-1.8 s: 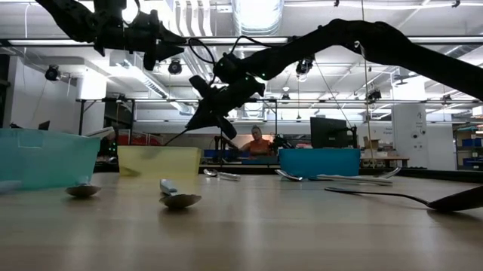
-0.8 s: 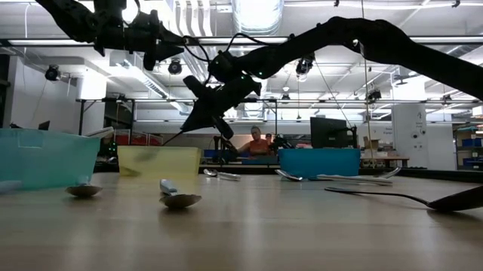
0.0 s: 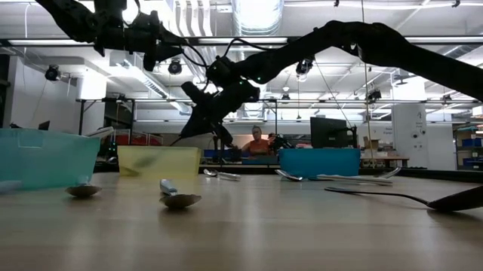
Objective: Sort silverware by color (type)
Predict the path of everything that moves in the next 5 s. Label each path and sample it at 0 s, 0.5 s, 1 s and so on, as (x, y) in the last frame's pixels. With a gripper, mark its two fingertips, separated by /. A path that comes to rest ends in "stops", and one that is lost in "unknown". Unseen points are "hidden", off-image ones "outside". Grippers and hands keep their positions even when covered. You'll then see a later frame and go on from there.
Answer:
black spoon: (152, 156) (152, 156) (158, 158) (161, 157) (163, 157) hidden hidden hidden hidden hidden hidden
robot's left gripper: (184, 50)/(186, 42) (184, 50)/(186, 42) (184, 50)/(186, 42) (184, 50)/(186, 42) (184, 50)/(186, 42) (184, 50)/(186, 42) (184, 50)/(186, 42) (186, 58)/(188, 50) (202, 55)/(202, 45) (206, 52)/(205, 41) (184, 54)/(183, 43)
robot's right gripper: (182, 134)/(182, 135) (182, 134)/(182, 135) (180, 133)/(182, 135) (179, 130)/(183, 136) (179, 129)/(185, 136) (180, 128)/(187, 136) (181, 128)/(188, 136) (190, 123)/(196, 130) (217, 118)/(221, 124) (231, 108)/(234, 115) (238, 113)/(241, 120)

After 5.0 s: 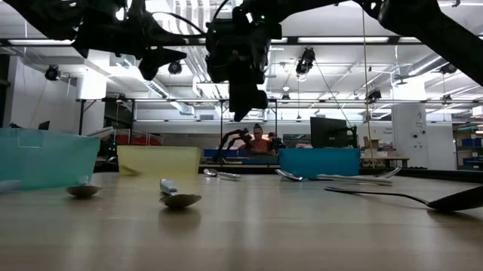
robot's left gripper: (184, 54)/(183, 43) (184, 57)/(183, 46) (194, 57)/(194, 45) (209, 55)/(208, 44) (213, 38)/(212, 27) (215, 42)/(215, 32) (217, 48)/(218, 38) (193, 29)/(192, 18) (186, 23)/(184, 10) (187, 24)/(184, 9) (184, 33)/(180, 17)
robot's right gripper: (238, 113)/(241, 120) (242, 113)/(244, 119) (256, 123)/(258, 129) (277, 122)/(278, 128) (270, 116)/(270, 121) (260, 112)/(261, 116) (232, 87)/(234, 93) (271, 84)/(272, 90) (307, 107)/(310, 113) (337, 133)/(342, 137) (345, 138)/(349, 141)

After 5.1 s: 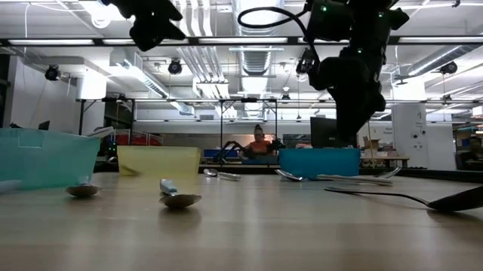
spoon with blue-gray handle: (176, 196) (176, 196) (177, 196) (178, 196) (179, 196) (202, 188) (198, 121) (198, 60) (211, 50) (214, 54) (212, 57)
robot's left gripper: (181, 40)/(178, 25) (178, 78)/(170, 64) (193, 128)/(178, 125) (174, 172)/(151, 171) (180, 203)/(161, 208) (184, 194)/(181, 195) (195, 114)/(195, 115) (202, 44)/(202, 44) (209, 59)/(210, 59) (209, 61)/(210, 61) (208, 66)/(209, 66)
robot's right gripper: (338, 137)/(343, 140) (344, 133)/(347, 137) (346, 133)/(347, 136) (346, 133)/(346, 136) (345, 132)/(345, 136) (342, 133)/(342, 135) (308, 120)/(311, 124) (248, 63)/(253, 68) (235, 39)/(241, 45) (234, 56)/(241, 61) (231, 61)/(239, 69)

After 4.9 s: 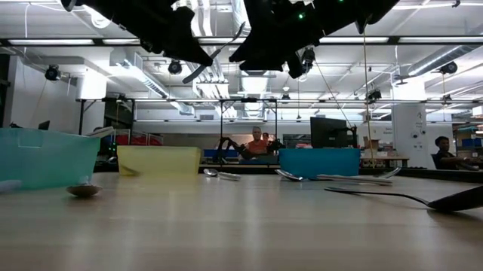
spoon with blue-gray handle: (214, 55) (206, 65) (211, 64) (213, 64) (215, 67) (238, 85) (248, 87) (239, 75) (230, 62) (219, 52) (209, 44)
robot's left gripper: (209, 63)/(209, 63) (201, 70)/(202, 70) (206, 67)/(207, 67) (209, 67)/(211, 67) (209, 67)/(211, 68) (224, 64)/(230, 62) (227, 57)/(227, 49) (231, 69)/(232, 61) (239, 84)/(242, 79) (230, 77)/(231, 76) (214, 62)/(216, 62)
robot's right gripper: (232, 62)/(240, 69) (222, 34)/(232, 50) (226, 32)/(238, 46) (224, 47)/(234, 57) (225, 47)/(225, 47) (230, 72)/(230, 72) (238, 62)/(238, 62) (224, 45)/(224, 45) (217, 32)/(217, 33) (215, 31)/(217, 34) (216, 30)/(225, 37)

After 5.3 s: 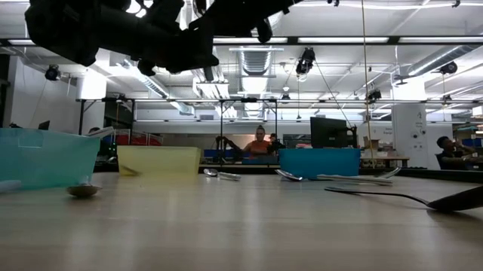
spoon with blue-gray handle: (205, 38) (204, 39) (203, 39) (216, 40) (247, 50) (278, 71) (302, 90) (313, 119) (318, 140) (318, 149) hidden
robot's left gripper: (214, 61)/(216, 61) (214, 62)/(215, 62) (213, 62)/(217, 61) (210, 58)/(221, 55) (203, 28)/(210, 24) (179, 1)/outside (162, 4)/(167, 4) (151, 4)/(158, 5) outside stops
robot's right gripper: (200, 29)/(208, 35) (201, 43)/(204, 44) (202, 43)/(203, 44) (213, 41)/(214, 41) (243, 53)/(244, 53) (277, 74)/(277, 74) (304, 93)/(304, 94) (312, 129)/(312, 130) (317, 142)/(316, 143) (316, 154)/(316, 154) (315, 161)/(315, 161)

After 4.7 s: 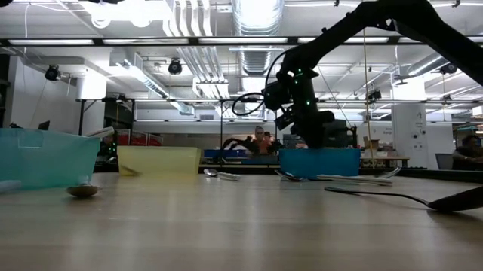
robot's left gripper: outside outside outside outside (137, 0)/(144, 0) (148, 26)/(154, 22) (169, 41)/(174, 35) (174, 57)/(179, 52) (175, 48)/(180, 45) (172, 43)/(177, 39) (170, 52)/(175, 47)
robot's right gripper: (316, 157)/(316, 157) (317, 167)/(316, 167) (318, 172)/(317, 172) (319, 171)/(316, 172) (314, 151)/(312, 151) (297, 106)/(297, 107) (271, 78)/(272, 79) (240, 83)/(242, 85) (218, 100)/(221, 103) (221, 133)/(224, 134) (218, 161)/(225, 161)

